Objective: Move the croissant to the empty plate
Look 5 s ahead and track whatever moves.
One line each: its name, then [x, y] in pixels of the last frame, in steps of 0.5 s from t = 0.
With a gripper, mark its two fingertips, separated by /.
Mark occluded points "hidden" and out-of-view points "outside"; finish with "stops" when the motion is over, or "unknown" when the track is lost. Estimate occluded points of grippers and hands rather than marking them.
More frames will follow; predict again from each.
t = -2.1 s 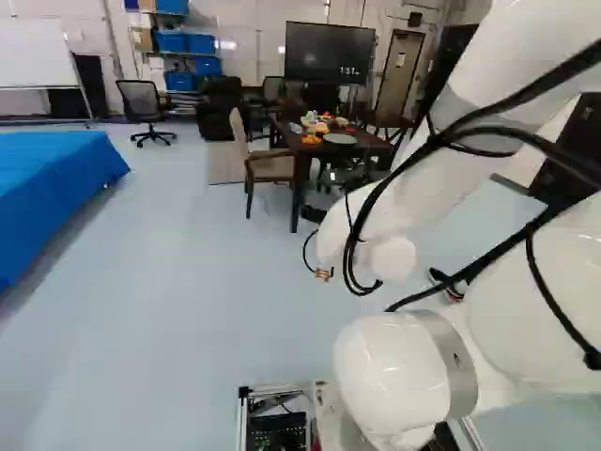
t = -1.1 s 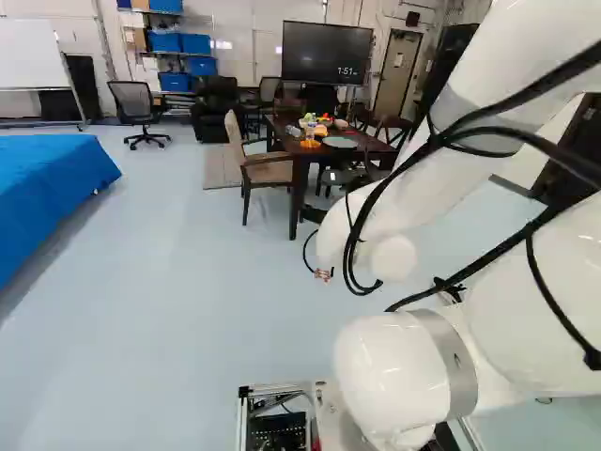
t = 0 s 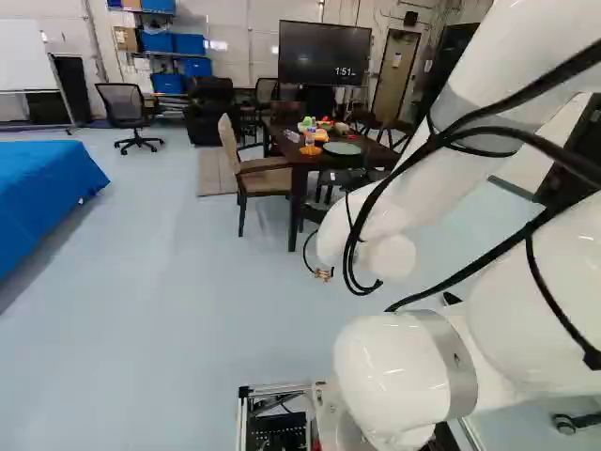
orange-brown croissant: [311, 150] [311, 154] [311, 158] [311, 162] [311, 166] [311, 170] [311, 175] [311, 181] [313, 188] [314, 194] [315, 198]

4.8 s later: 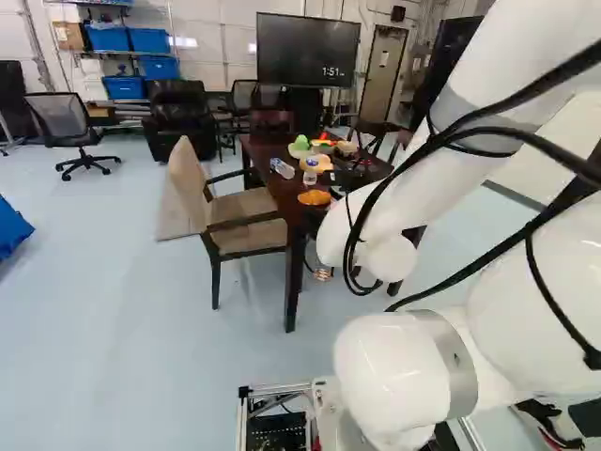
robot's right gripper: [310, 207]/[351, 206] [310, 207]/[351, 206] [309, 197]/[349, 197] [305, 185]/[344, 185] [301, 185]/[338, 185] [299, 187]/[334, 186] [298, 188]/[333, 187] [298, 188]/[333, 187] [300, 187]/[334, 187] [302, 185]/[337, 185] [305, 181]/[340, 182]

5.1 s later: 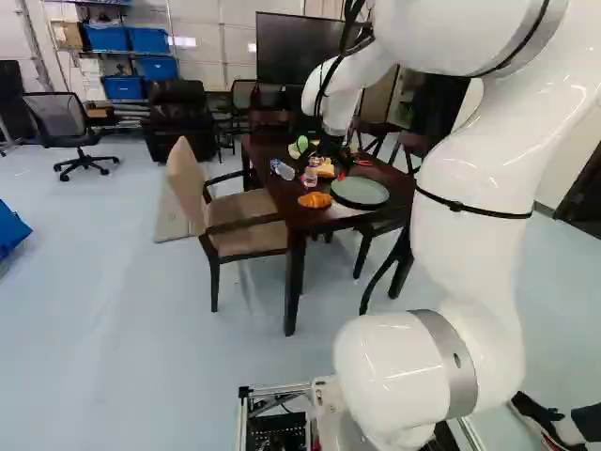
robot's right gripper: [304, 181]/[339, 182] [304, 181]/[338, 181] [305, 184]/[337, 178] [307, 187]/[334, 175] [310, 189]/[331, 172] [314, 191]/[326, 170] [318, 193]/[322, 169] [319, 195]/[320, 170] [318, 203]/[319, 179] [317, 208]/[318, 185] [317, 208]/[318, 186]

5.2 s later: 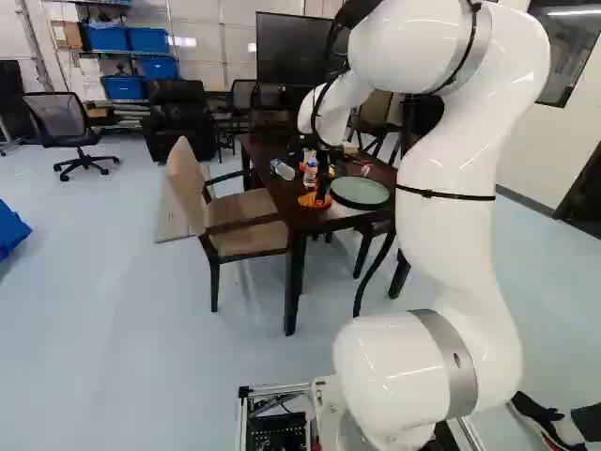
orange-brown croissant: [315, 200] [315, 200] [315, 200] [315, 199] [322, 192] [331, 185] [339, 178] [353, 177] [364, 176] [371, 176] [368, 180]
robot's right gripper: [317, 207]/[318, 188] [317, 206]/[317, 192] [317, 205]/[317, 193] [317, 205]/[317, 194] [318, 197]/[318, 186] [326, 189]/[327, 178] [340, 183]/[341, 171] [352, 183]/[355, 172] [363, 182]/[366, 171] [371, 180]/[374, 170] [369, 180]/[372, 169]

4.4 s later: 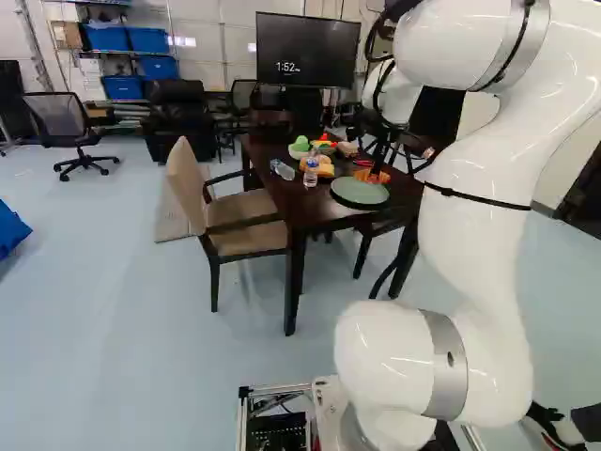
orange-brown croissant: [372, 176] [368, 179] [365, 183] [362, 187] [360, 192] stops
robot's right gripper: [371, 180]/[374, 170] [370, 179]/[373, 169] [363, 183]/[366, 173] [361, 190]/[364, 180] [360, 192]/[366, 174] [362, 187]/[368, 166] [364, 179]/[370, 157] [363, 178]/[369, 156] [359, 183]/[364, 160] [352, 188]/[357, 163] [337, 186]/[345, 163]

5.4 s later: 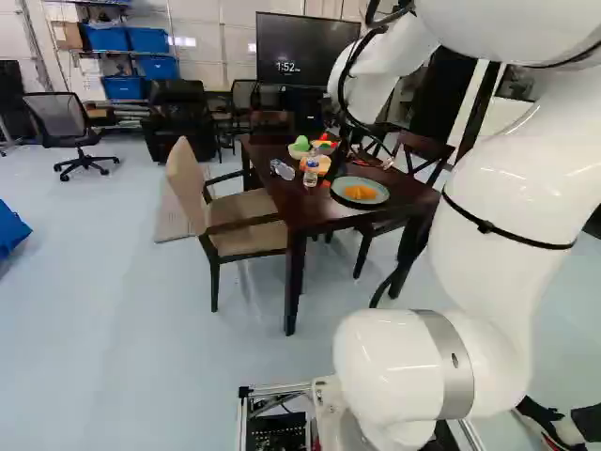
robot's right gripper: [324, 188]/[336, 165] [318, 195]/[330, 170] [318, 197]/[331, 171] [318, 199]/[334, 174] [318, 202]/[338, 178] [318, 205]/[344, 183] [317, 207]/[349, 189] [315, 207]/[351, 195] [312, 207]/[351, 201] [311, 207]/[351, 204] [310, 207]/[351, 206]

